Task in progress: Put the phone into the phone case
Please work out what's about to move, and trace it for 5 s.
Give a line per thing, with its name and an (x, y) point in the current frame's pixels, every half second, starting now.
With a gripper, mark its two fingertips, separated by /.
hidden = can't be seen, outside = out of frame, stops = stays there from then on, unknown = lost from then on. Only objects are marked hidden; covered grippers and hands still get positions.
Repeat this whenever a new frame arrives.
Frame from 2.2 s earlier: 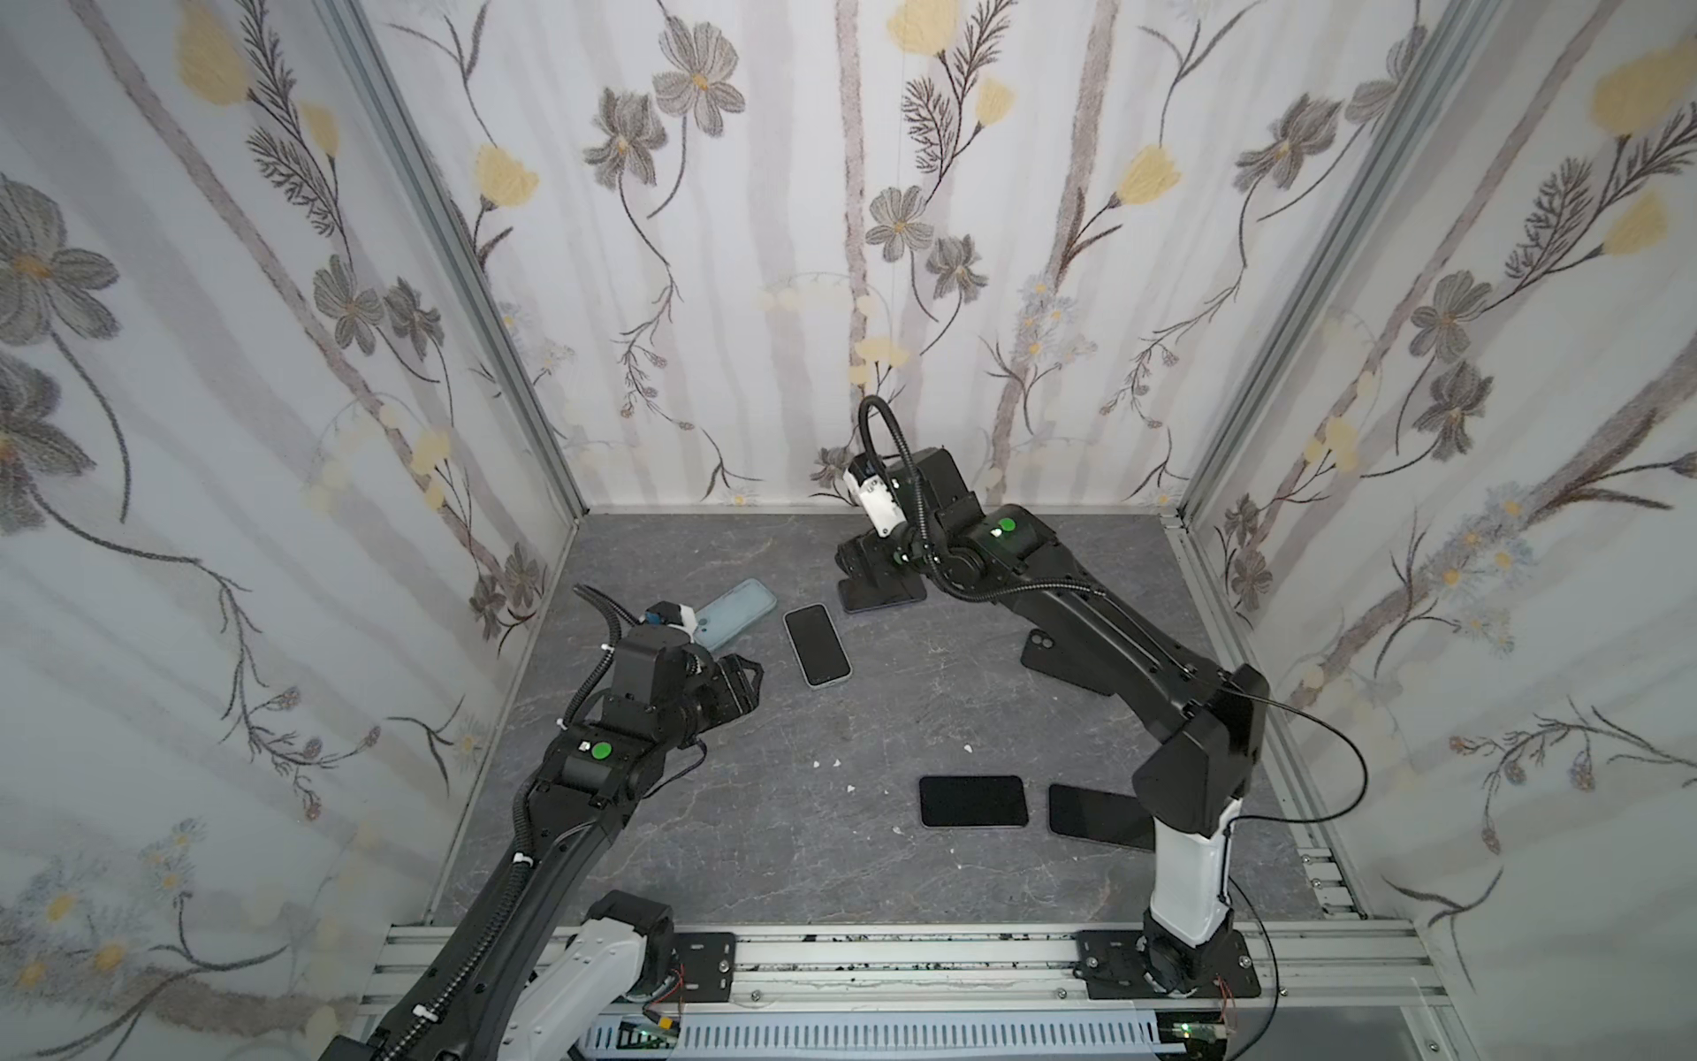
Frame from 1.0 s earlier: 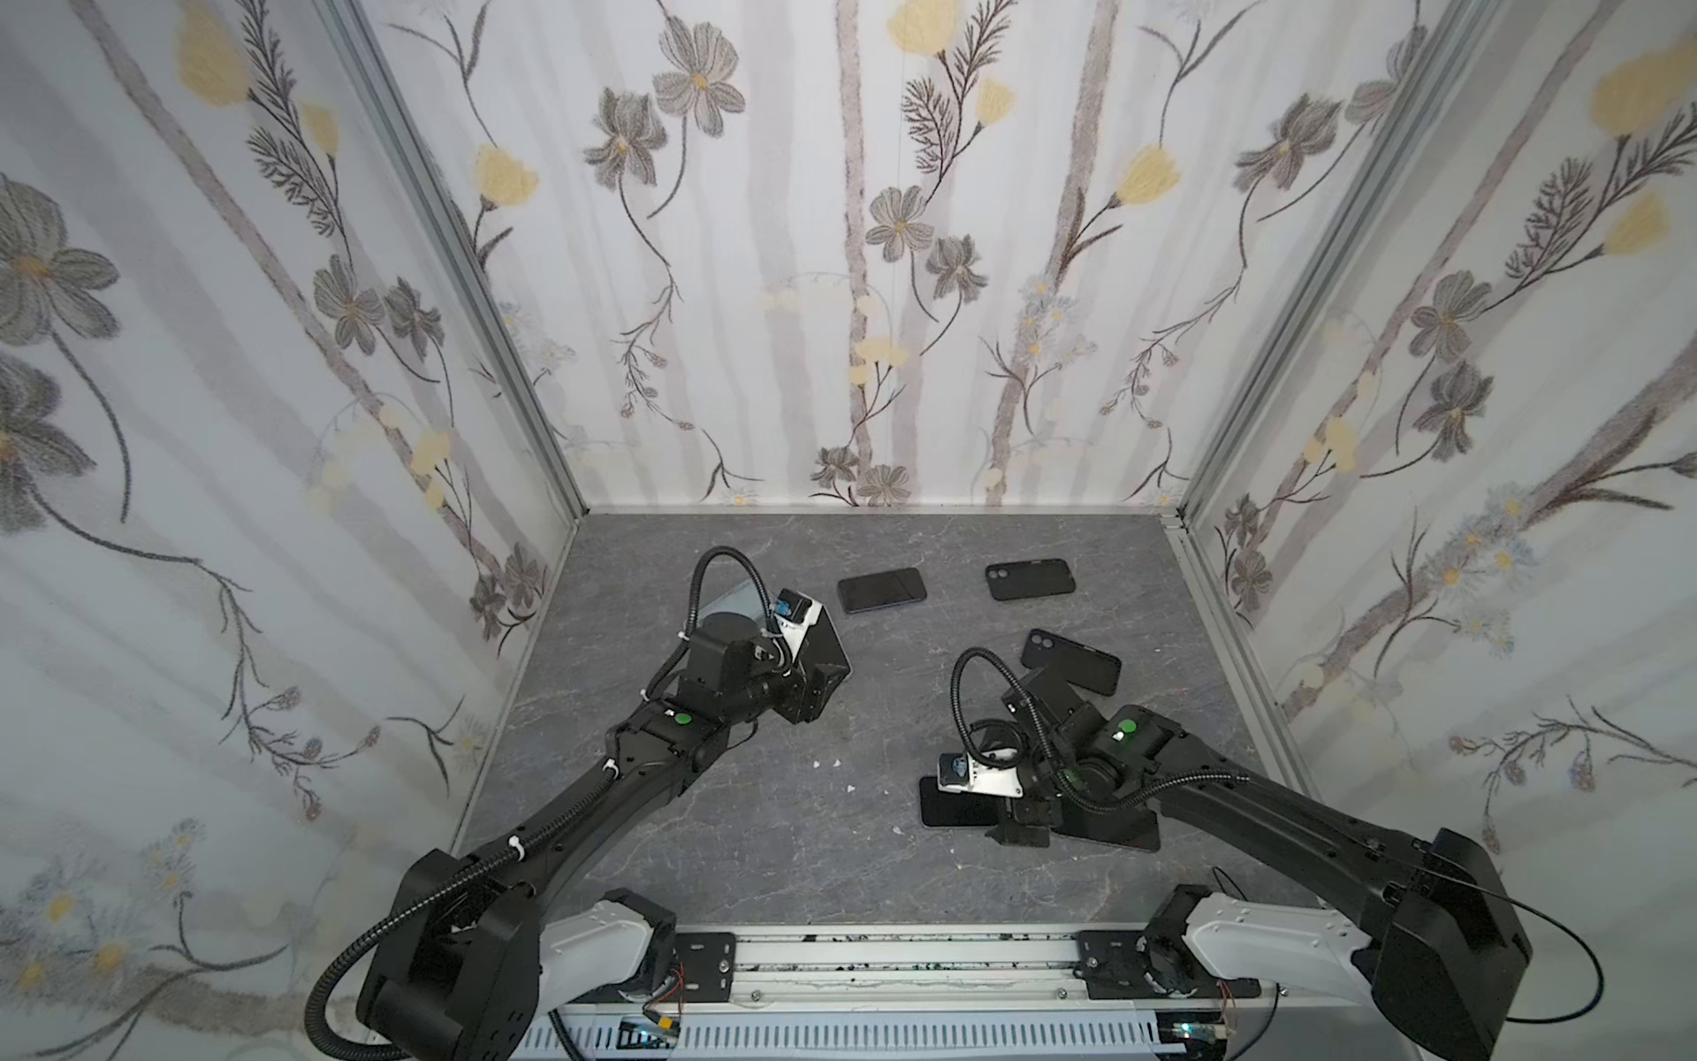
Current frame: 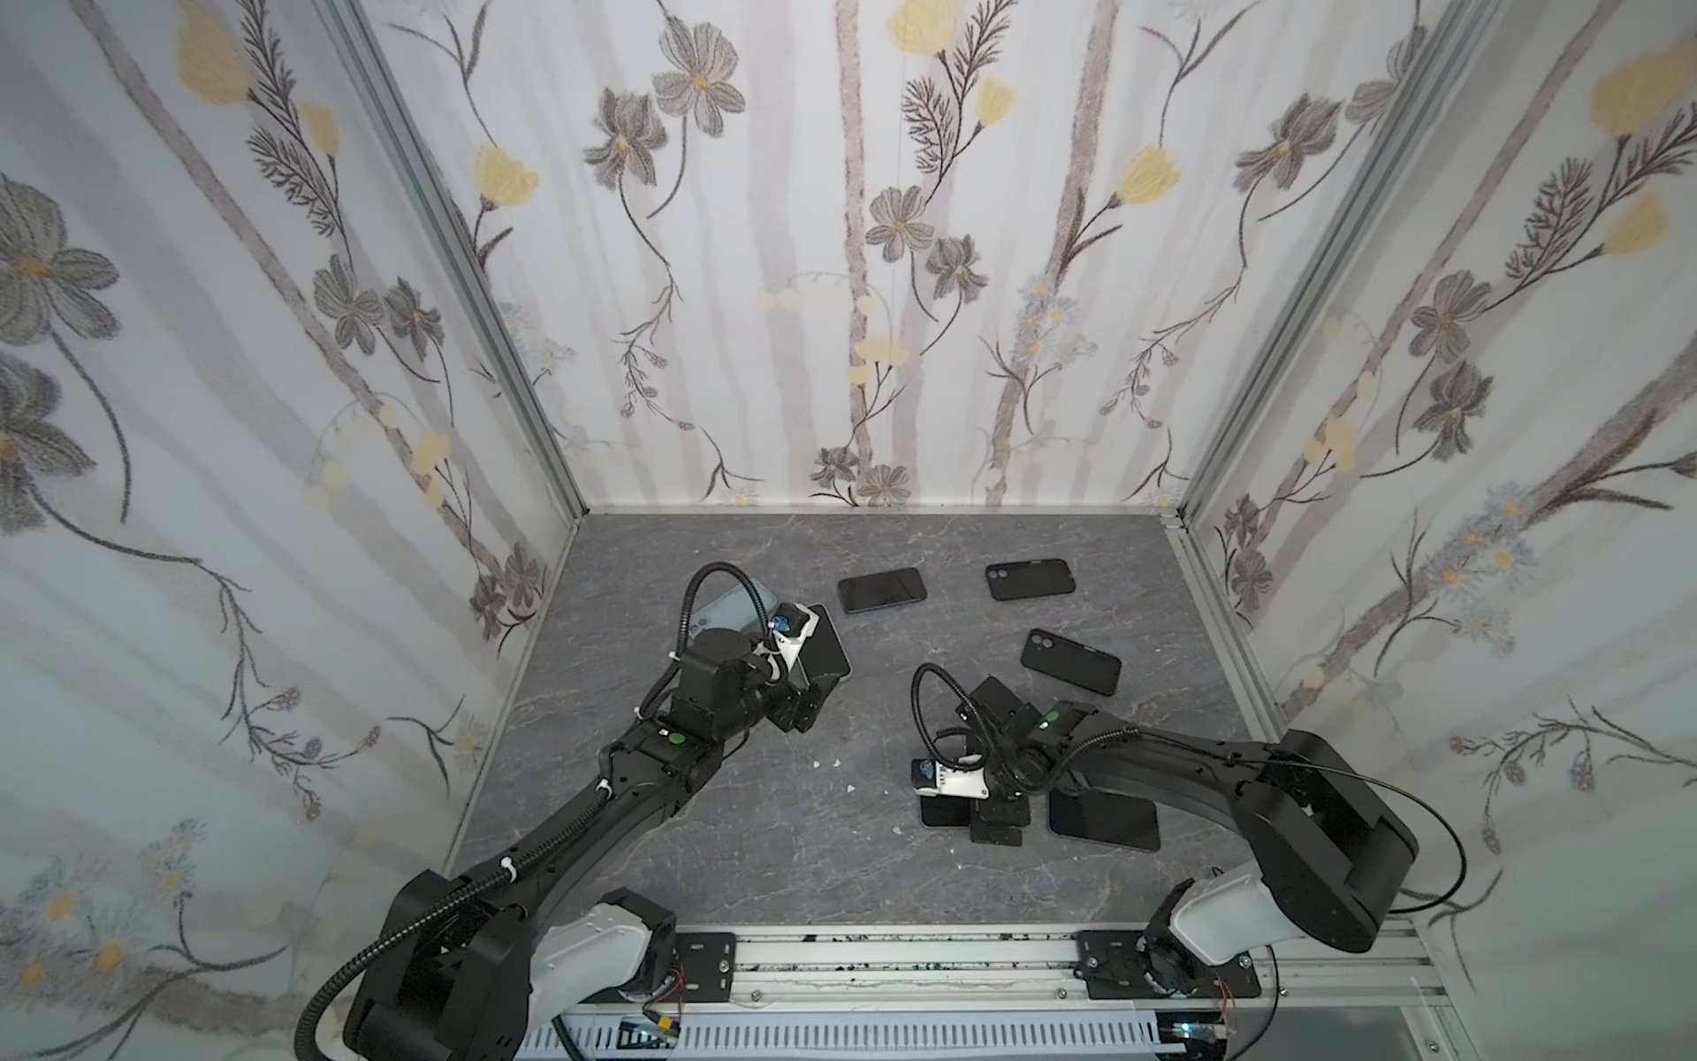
black smartphone: (973, 801) (973, 801) (973, 798) (973, 782) (964, 755) (956, 739) (953, 736) (942, 710) (913, 634) (892, 563) (906, 554)
robot's left gripper: (792, 643)/(835, 676) (792, 641)/(836, 674) (788, 638)/(833, 670) (798, 638)/(844, 648) (863, 689)/(899, 686) (900, 714)/(927, 710) (920, 712)/(921, 711) (913, 703)/(915, 703) (867, 627)/(870, 626) (845, 560)/(847, 560) (863, 552)/(864, 553)
robot's right gripper: (975, 838)/(970, 770) (969, 833)/(967, 777) (966, 823)/(966, 776) (965, 803)/(969, 755) (947, 768)/(956, 721) (936, 751)/(947, 703) (934, 754)/(945, 705) (935, 753)/(953, 686) (938, 660)/(986, 596) (1007, 531)/(1037, 518) (995, 558)/(989, 536)

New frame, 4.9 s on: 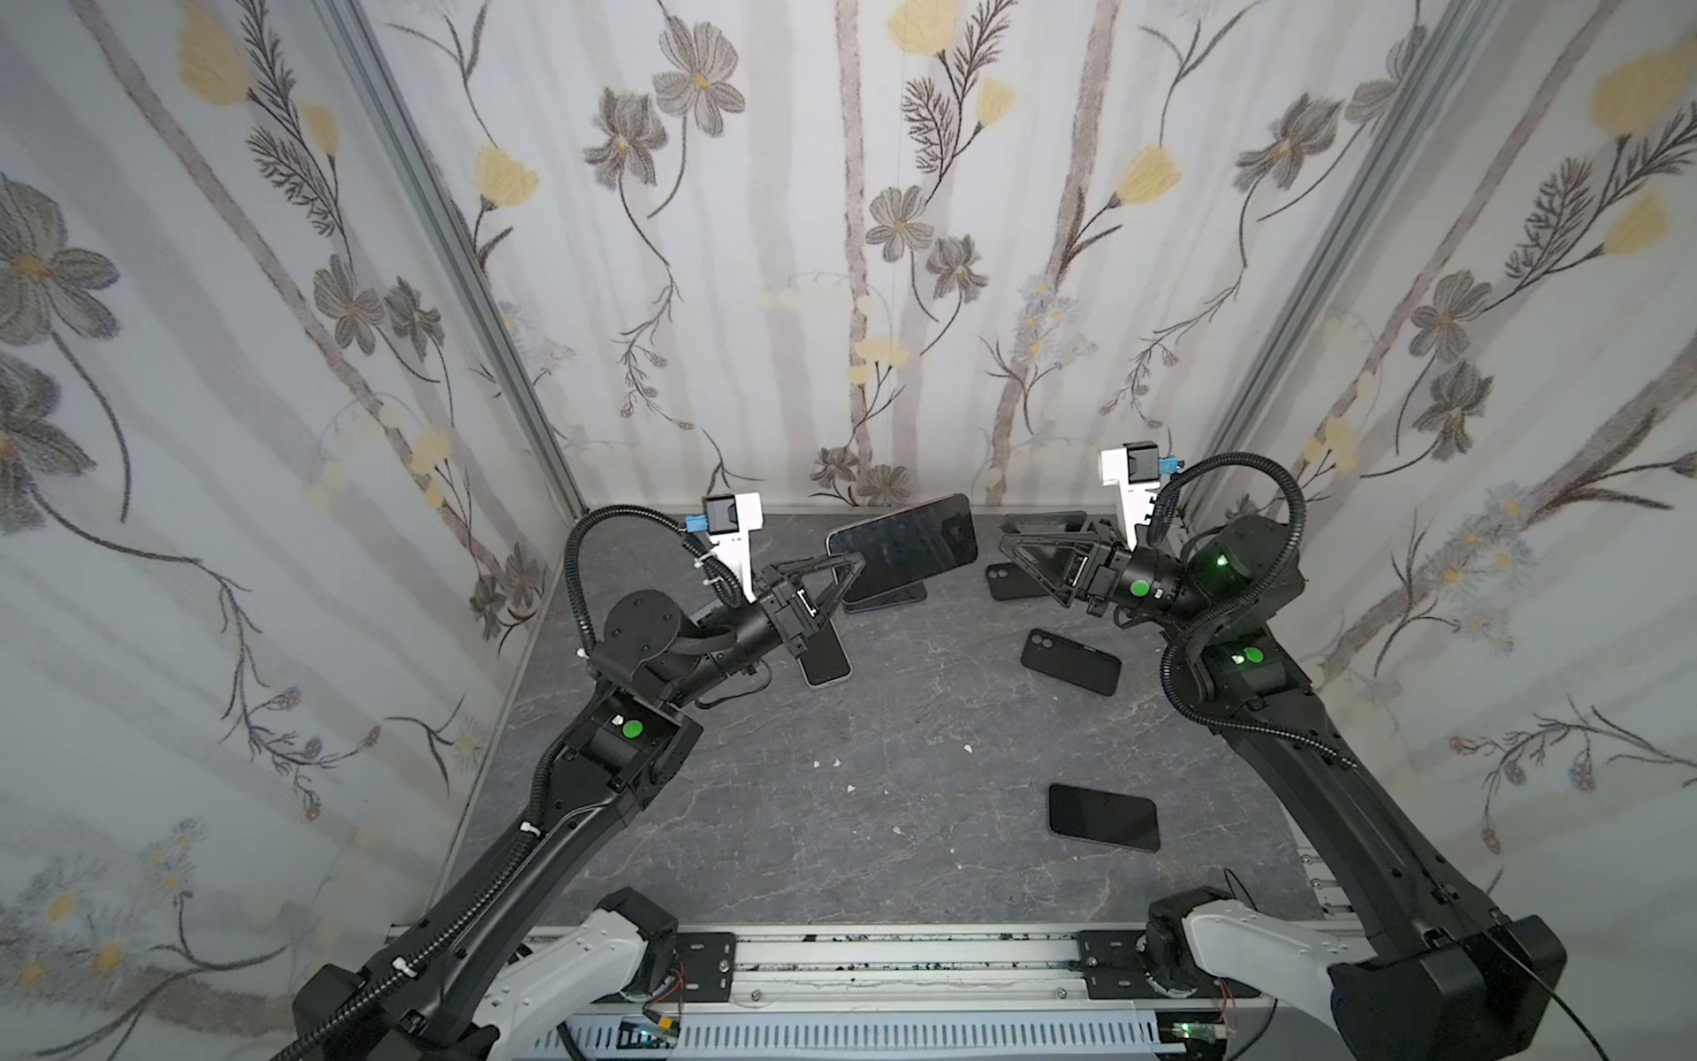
black smartphone: (901, 549) (918, 567) (928, 580) (937, 571) (960, 541) (975, 547) (981, 566) (980, 583) (974, 590) stops
light blue phone case: (729, 615) (729, 615) (729, 615) (729, 615) (729, 615) (730, 616) (731, 619) (729, 632) (726, 674) (726, 706) (728, 708)
robot's left gripper: (855, 551)/(857, 552) (873, 559)/(874, 560) (871, 578)/(872, 579) (864, 573)/(868, 579) (777, 526)/(801, 523) (718, 569)/(738, 558) (746, 594)/(760, 586) (747, 631)/(762, 624) (739, 694)/(754, 688) (679, 706)/(699, 694) (671, 732)/(681, 725)
robot's right gripper: (1002, 544)/(1001, 526) (969, 576)/(962, 563) (969, 578)/(964, 569) (970, 574)/(968, 572) (996, 537)/(996, 535) (1007, 547)/(1008, 546) (1015, 563)/(1017, 562) (1012, 580)/(1014, 579) (1003, 587)/(1005, 585) stops

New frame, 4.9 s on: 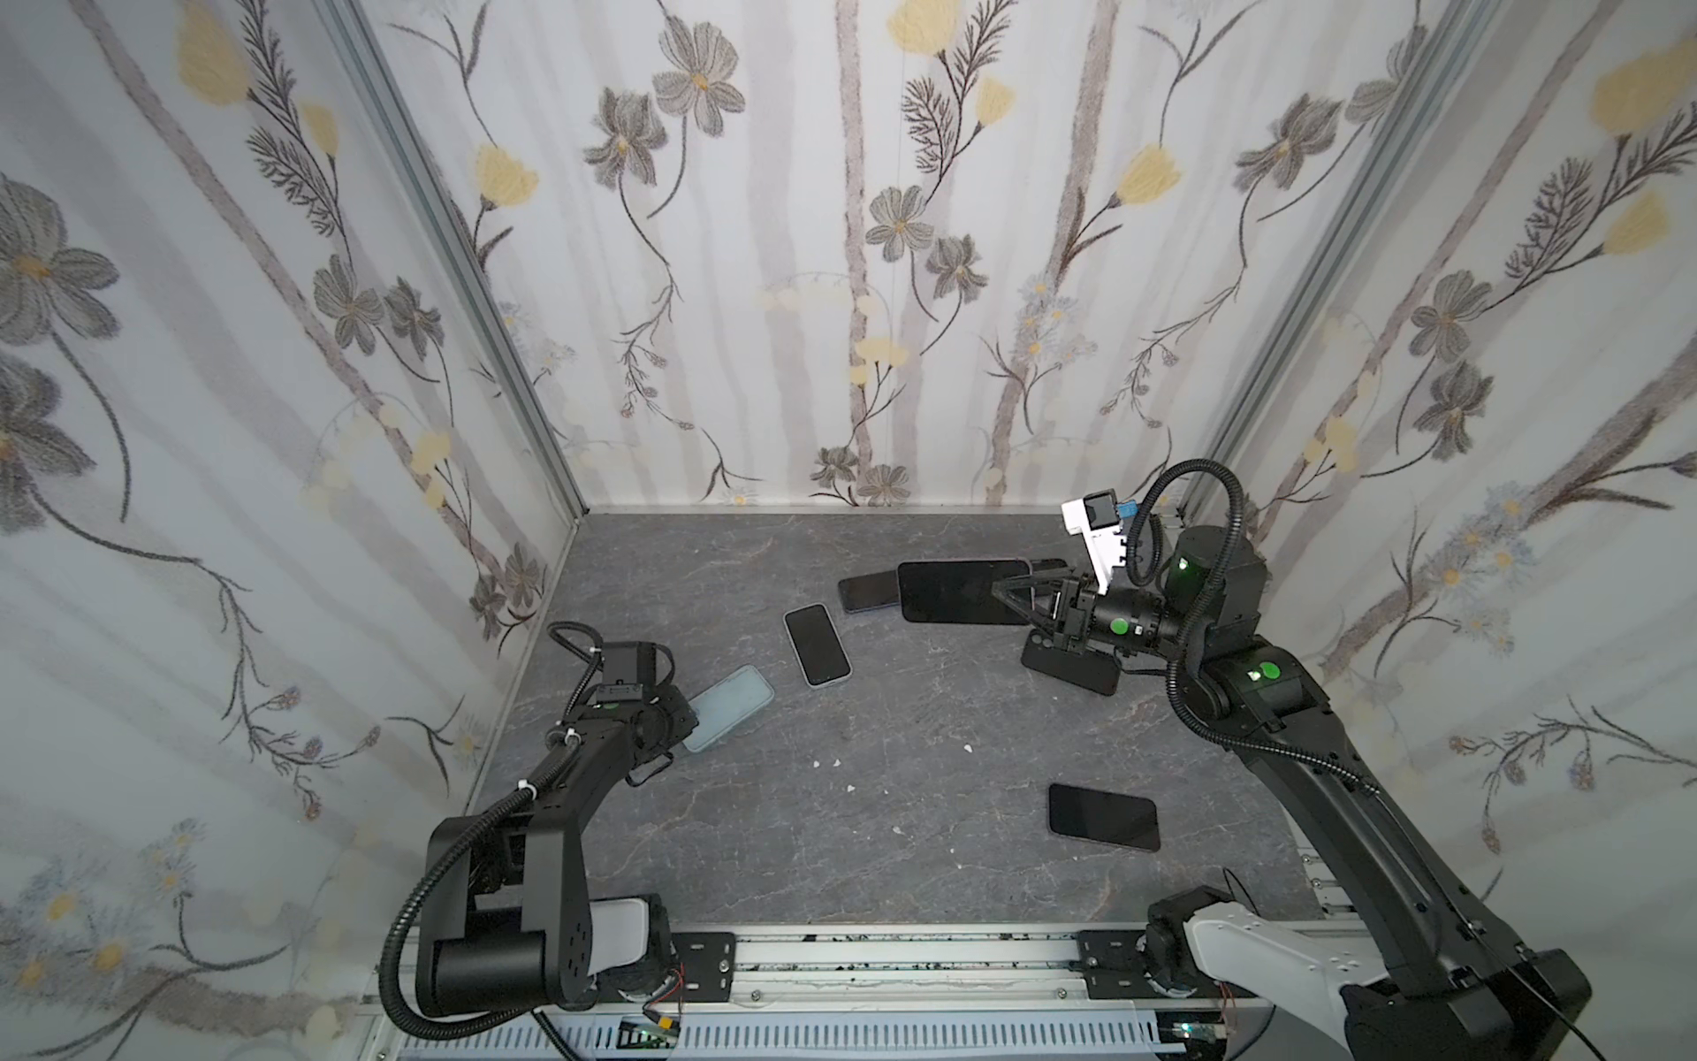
black smartphone: (965, 592) (965, 594) (963, 602) (954, 626) (935, 687) (904, 721) (880, 733) (862, 741) stops
light blue phone case: (726, 708) (734, 706) (758, 719) (809, 735) (851, 756) stops
robot's left gripper: (665, 730)/(679, 721) (685, 736)/(689, 733) (708, 734)/(709, 733) (756, 745)/(758, 745) (796, 749)/(807, 746) (789, 740)/(808, 735) (792, 751)/(810, 745) (799, 755)/(816, 748) stops
robot's right gripper: (994, 588)/(996, 586) (995, 590)/(996, 589) (991, 600)/(992, 599) (981, 616)/(983, 616) (959, 685)/(961, 685) (913, 718)/(915, 719) (885, 728)/(887, 730) stops

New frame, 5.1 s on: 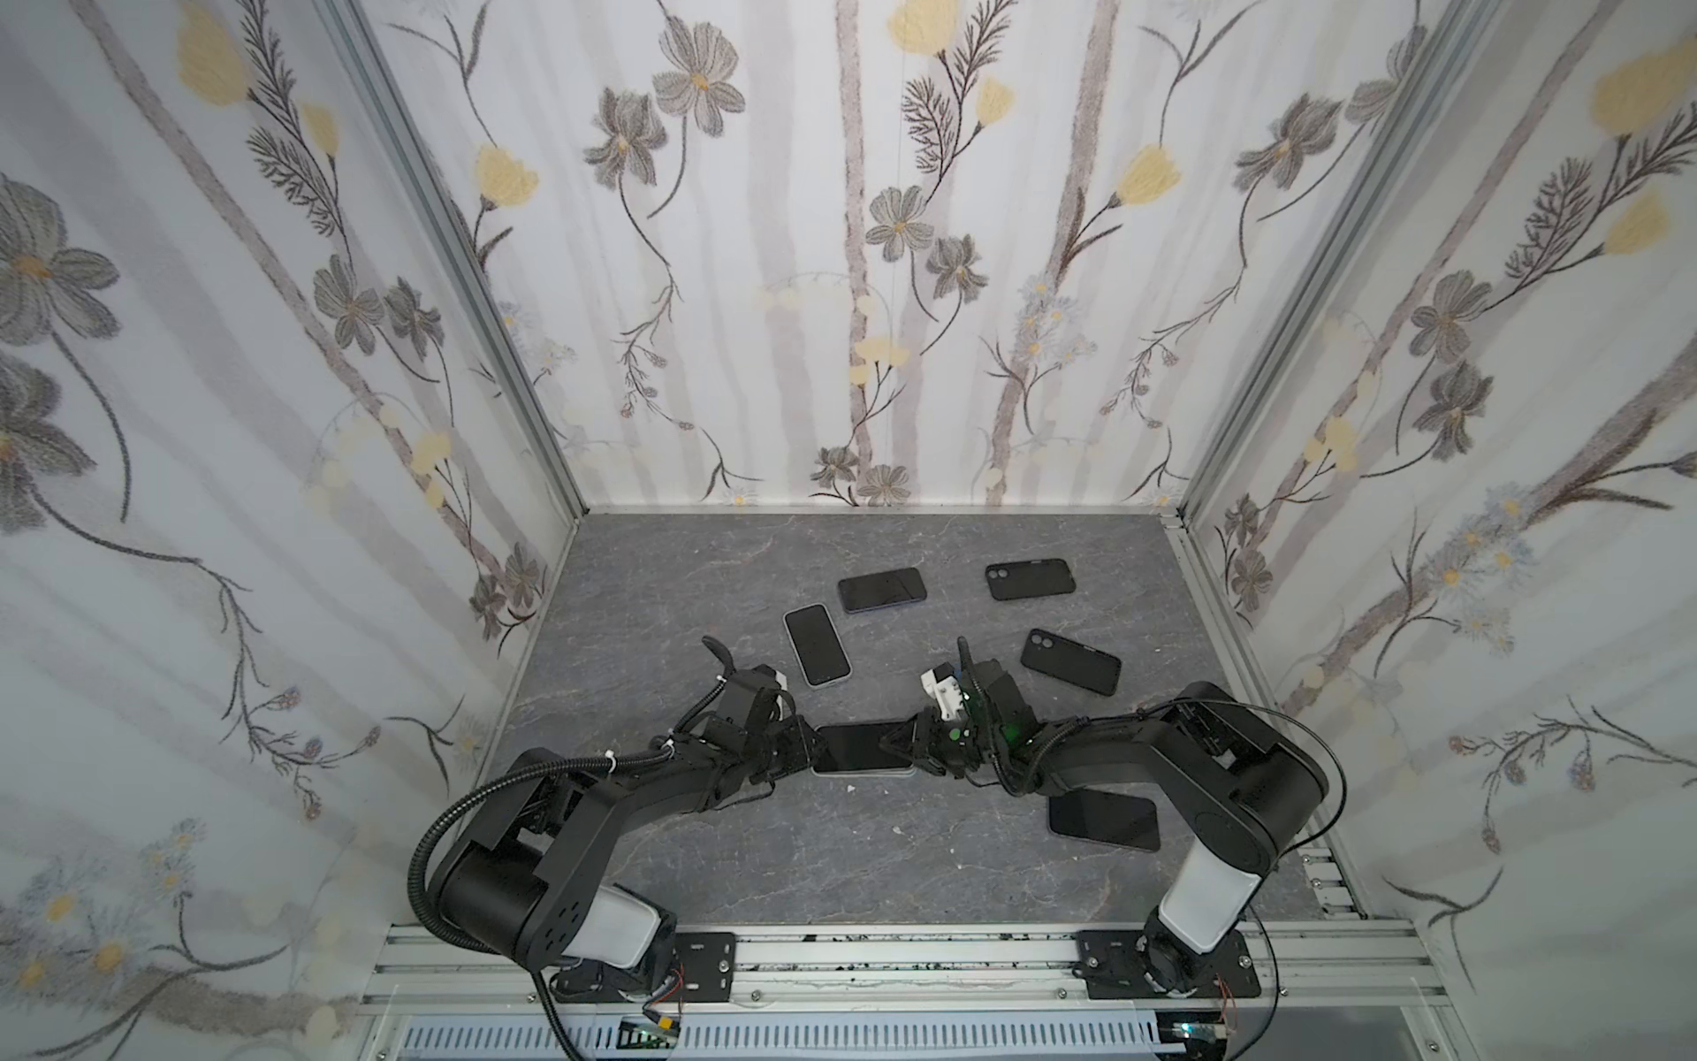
robot's right gripper: (880, 745)/(888, 751) (880, 745)/(896, 754) (894, 742)/(915, 751) (921, 749)/(936, 756) (917, 760)/(923, 763) stops

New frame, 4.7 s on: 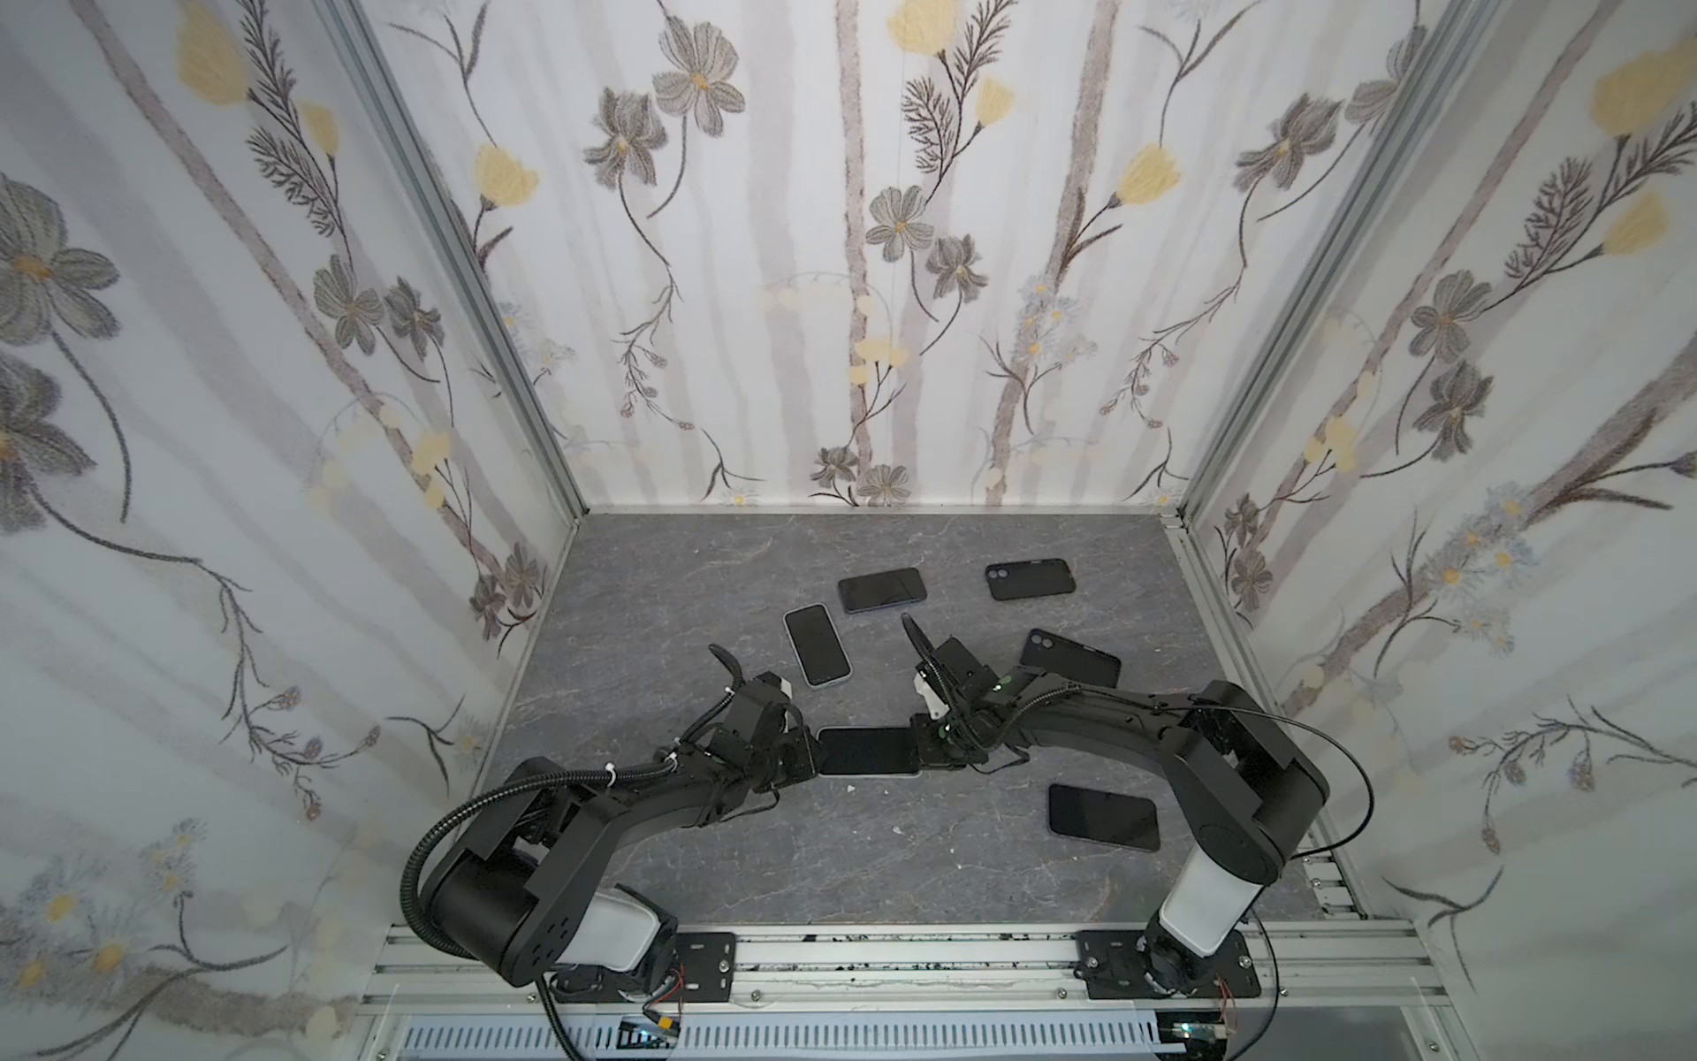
robot's left gripper: (811, 762)/(823, 759) (811, 762)/(822, 759) (812, 759)/(823, 755) (817, 755)/(829, 751) (815, 747)/(827, 743) (818, 748)/(830, 743) (818, 748)/(830, 744) (818, 749)/(829, 744) (817, 744)/(829, 740) (790, 684)/(809, 680) (735, 669)/(772, 665)
robot's right gripper: (918, 770)/(924, 770) (916, 762)/(925, 761) (924, 748)/(935, 747) (925, 729)/(932, 729) (918, 729)/(924, 729) (918, 732)/(924, 731) (919, 738)/(925, 738) (920, 741)/(926, 740) (914, 733)/(921, 731) (887, 663)/(900, 656) (865, 667)/(899, 615)

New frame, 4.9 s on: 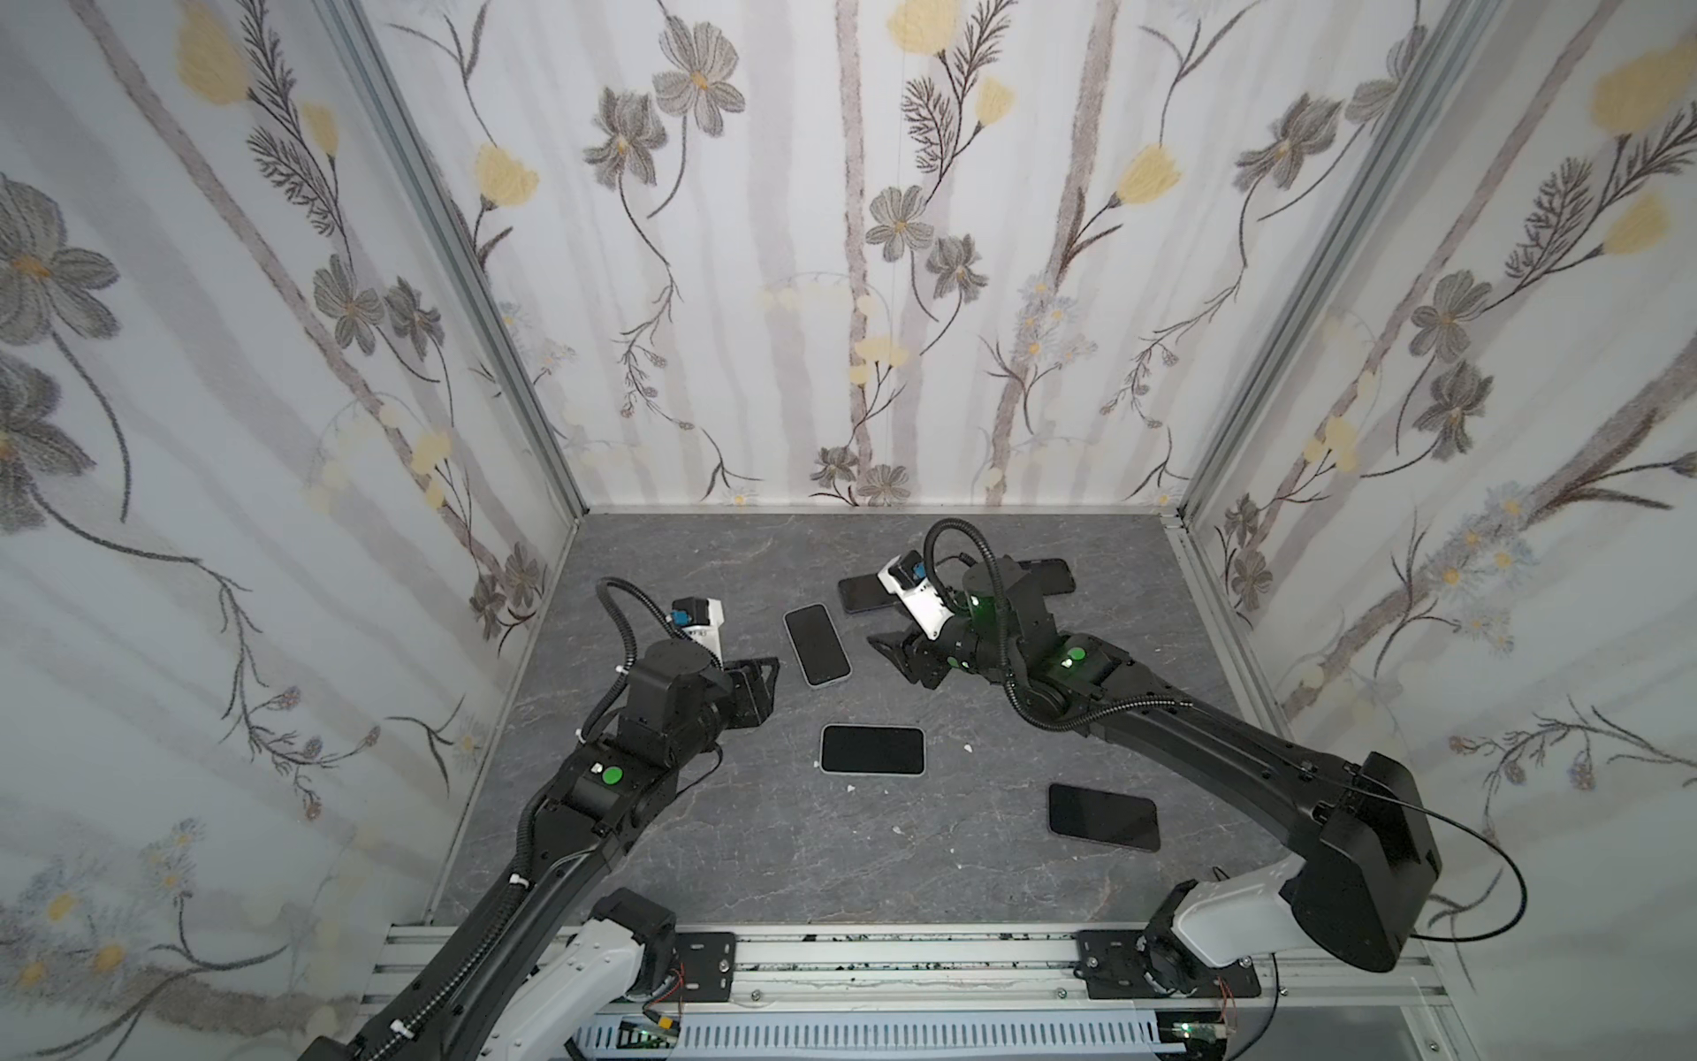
black smartphone: (872, 751) (872, 751) (872, 751) (872, 751) (872, 751) (872, 750) (871, 740) (870, 729) (865, 730) (847, 738) (830, 748)
light blue phone case: (872, 751) (872, 751) (872, 751) (872, 751) (872, 751) (872, 751) (871, 742) (870, 732) (865, 732) (847, 740) (830, 751)
robot's left gripper: (743, 667)/(776, 663) (728, 683)/(768, 683) (728, 700)/(770, 705) (726, 698)/(768, 704) stops
robot's right gripper: (869, 642)/(896, 611) (873, 743)/(880, 667) (873, 790)/(869, 719) (877, 800)/(880, 734) (872, 788)/(879, 726) (864, 772)/(873, 731) (852, 752)/(884, 726) (850, 739)/(890, 724) (843, 738)/(889, 724) (827, 742)/(873, 729) (798, 767)/(842, 758)

